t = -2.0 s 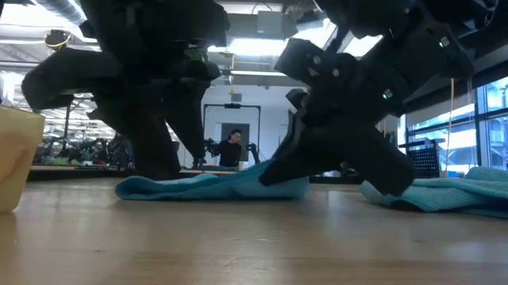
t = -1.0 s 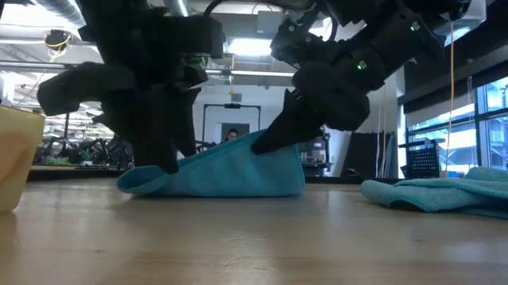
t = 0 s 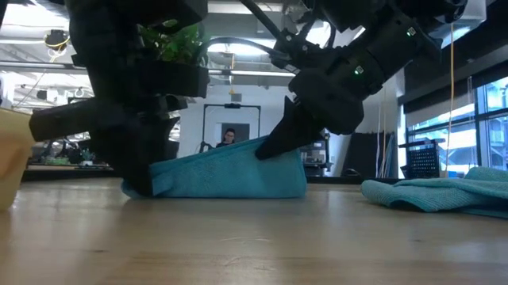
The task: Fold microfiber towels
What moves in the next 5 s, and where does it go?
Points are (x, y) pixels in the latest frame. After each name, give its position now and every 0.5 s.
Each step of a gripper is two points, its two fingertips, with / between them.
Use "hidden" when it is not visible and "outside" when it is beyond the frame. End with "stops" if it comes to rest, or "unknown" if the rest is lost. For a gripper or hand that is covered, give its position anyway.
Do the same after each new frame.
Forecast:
teal microfiber towel: (222, 173) (224, 166) (226, 159) (222, 141) (208, 105) (202, 148) (197, 178) (192, 185) (200, 188) stops
robot's left gripper: (159, 182)/(144, 193) (153, 186)/(152, 186) (148, 168)/(148, 168) (119, 118)/(119, 118) (61, 18)/(61, 18) (118, 98)/(118, 98) (135, 151)/(135, 151) (145, 154)/(144, 154) (147, 152)/(137, 150) (164, 138)/(153, 136) (151, 177)/(139, 178)
robot's right gripper: (259, 156)/(259, 156) (275, 162)/(275, 162) (298, 158)/(298, 158) (312, 137)/(311, 137) (323, 67)/(322, 67) (281, 120)/(281, 120) (262, 161)/(262, 161) (265, 183)/(265, 183) (262, 177)/(266, 176) (250, 151)/(255, 153) (257, 184)/(261, 184)

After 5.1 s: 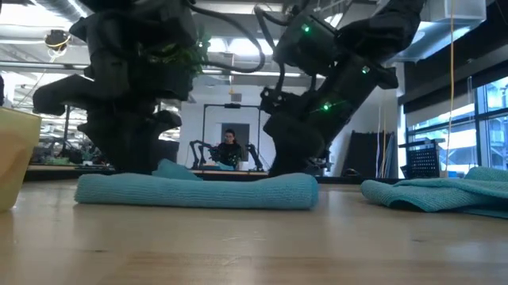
teal microfiber towel: (197, 189) (199, 189) (200, 190) (205, 190) (210, 189) (210, 189) (210, 189) (209, 188) (203, 187) (198, 187) (197, 187)
robot's left gripper: (145, 181)/(133, 182) (155, 168)/(143, 169) (170, 169)/(163, 174) (169, 172)/(163, 177) (194, 95)/(190, 96) (184, 15)/(178, 8) (177, 35)/(170, 29) (179, 43)/(174, 38) (178, 49)/(173, 44) stops
robot's right gripper: (265, 189)/(268, 188) (263, 175)/(267, 174) (264, 166)/(267, 166) (286, 190)/(290, 189) (273, 143)/(276, 143) (236, 71)/(238, 76) (271, 140)/(271, 141) (309, 205)/(309, 205) (306, 178)/(306, 177) (255, 152)/(255, 152) (281, 181)/(281, 181)

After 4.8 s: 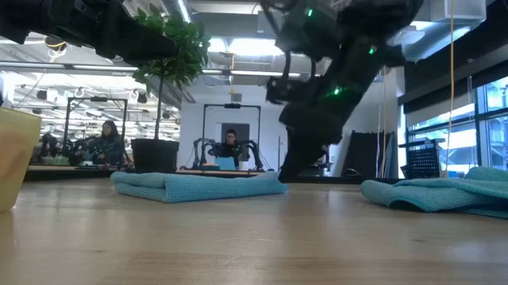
teal microfiber towel: (198, 187) (196, 186) (196, 186) (196, 186) (196, 186) (196, 186) (198, 185) (201, 181) (204, 175) (218, 164) (226, 159)
robot's left gripper: (178, 51)/(174, 47) (178, 51)/(174, 47) (178, 52)/(174, 48) (178, 53)/(173, 48) (178, 53)/(173, 49) (178, 53)/(173, 49) (178, 53)/(173, 49) (174, 53)/(167, 49) (175, 95)/(164, 93) (184, 123)/(172, 123) (209, 131)/(203, 138)
robot's right gripper: (281, 180)/(281, 180) (280, 177)/(281, 176) (238, 147)/(239, 146) (222, 185)/(221, 167) (213, 184)/(209, 162) (200, 216)/(197, 189) (209, 216)/(207, 203) (215, 167)/(215, 166) (214, 162)/(214, 162) (243, 125)/(243, 125) (247, 127)/(247, 127)

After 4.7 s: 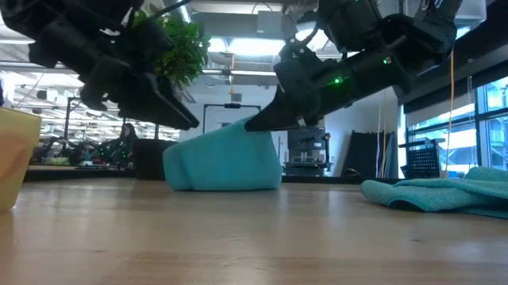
teal microfiber towel: (226, 158) (227, 159) (227, 160) (227, 161) (221, 163) (210, 161) (202, 159) (198, 167) (200, 174) (211, 180) (217, 180)
robot's left gripper: (197, 124)/(189, 127) (216, 121)/(214, 129) (198, 149)/(194, 157) (193, 156)/(189, 162) (187, 162)/(186, 163) (163, 123)/(163, 123) (159, 152)/(159, 152) (172, 167)/(172, 167) (134, 131)/(134, 131) (177, 179)/(177, 179) (179, 192)/(179, 192)
robot's right gripper: (247, 128)/(247, 128) (246, 127)/(246, 127) (247, 129)/(247, 129) (248, 132)/(248, 133) (250, 135)/(250, 135) (275, 148)/(275, 149) (259, 145)/(259, 145) (255, 163)/(255, 163) (245, 142)/(245, 142) (255, 180)/(255, 180) (254, 192)/(255, 192)

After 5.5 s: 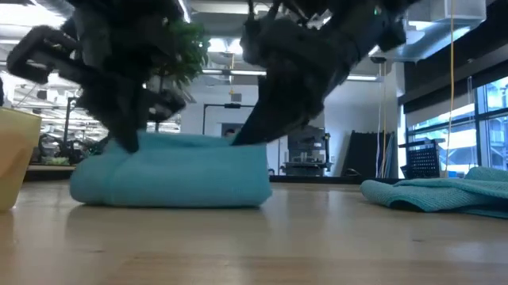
teal microfiber towel: (175, 173) (202, 181) (206, 180) (202, 180) (199, 180) stops
robot's left gripper: (135, 154)/(135, 154) (169, 183)/(169, 183) (176, 188)/(175, 188) (177, 183)/(174, 184) (186, 148)/(183, 149) (191, 159)/(188, 160) (188, 183)/(186, 185) (197, 140)/(195, 140) (191, 112)/(186, 111) stops
robot's right gripper: (238, 153)/(238, 154) (252, 179)/(252, 178) (249, 181)/(257, 178) (257, 152)/(269, 147) (245, 146)/(256, 143) (242, 164)/(242, 164) (248, 174)/(248, 174) (229, 136)/(233, 135) (217, 166)/(227, 154) (217, 195)/(225, 174) (228, 200)/(234, 181)

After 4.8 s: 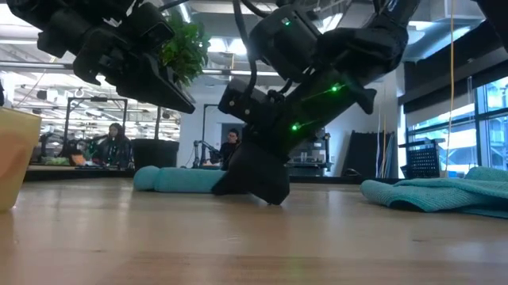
teal microfiber towel: (196, 180) (197, 179) (194, 178) (183, 175) (178, 172) (177, 172) (176, 172) (174, 159) (170, 128) (165, 97) (48, 16)
robot's left gripper: (192, 110)/(188, 109) (192, 111)/(188, 110) (189, 115)/(184, 115) (171, 143)/(156, 149) (163, 152)/(144, 162) (160, 167)/(143, 183) (157, 170)/(147, 179) (152, 175)/(151, 175) (157, 157)/(157, 157) (142, 82)/(142, 82) outside
robot's right gripper: (223, 200)/(231, 178) (229, 202)/(234, 190) (224, 194)/(225, 193) (209, 185)/(210, 184) (201, 175)/(202, 175) (201, 175)/(202, 175) (200, 176)/(204, 175) (203, 179)/(210, 166) (227, 181)/(233, 163) (262, 124)/(271, 110) (262, 120)/(270, 105)

